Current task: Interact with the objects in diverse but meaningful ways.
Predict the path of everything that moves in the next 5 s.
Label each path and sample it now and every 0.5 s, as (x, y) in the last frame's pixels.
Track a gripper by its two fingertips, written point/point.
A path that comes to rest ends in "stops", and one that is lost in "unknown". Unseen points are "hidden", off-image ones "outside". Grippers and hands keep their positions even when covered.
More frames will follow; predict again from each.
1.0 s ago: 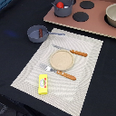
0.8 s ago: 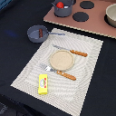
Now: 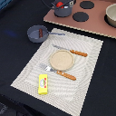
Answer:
gray two-handled pot: (63, 7) (63, 7) (63, 7) (63, 7) (63, 7) (63, 8) (63, 8) (63, 9) (68, 8) (75, 7) (79, 7)
gripper: outside (69, 7)/(68, 4) (66, 13)/(66, 10) (64, 16)/(63, 13) (62, 17)/(62, 14) (62, 17)/(61, 14) (64, 13)/(64, 11) (64, 12)/(63, 9) (67, 8)/(67, 6) (72, 5)/(73, 2) (78, 11)/(80, 8)

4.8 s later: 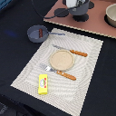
gray two-handled pot: (79, 6) (79, 8) (78, 10) (76, 10) (74, 9) (77, 9) (81, 11) (82, 11) stops
red toy tomato: hidden hidden hidden hidden hidden (75, 7) (79, 8) (80, 9) stops
gripper: (75, 8)/(77, 5) (81, 14)/(83, 11) (78, 16)/(79, 13) (70, 13)/(71, 10) (69, 11)/(71, 8) (71, 11)/(74, 8) (74, 13)/(77, 11) (74, 13)/(78, 11) (77, 8)/(80, 6) outside outside

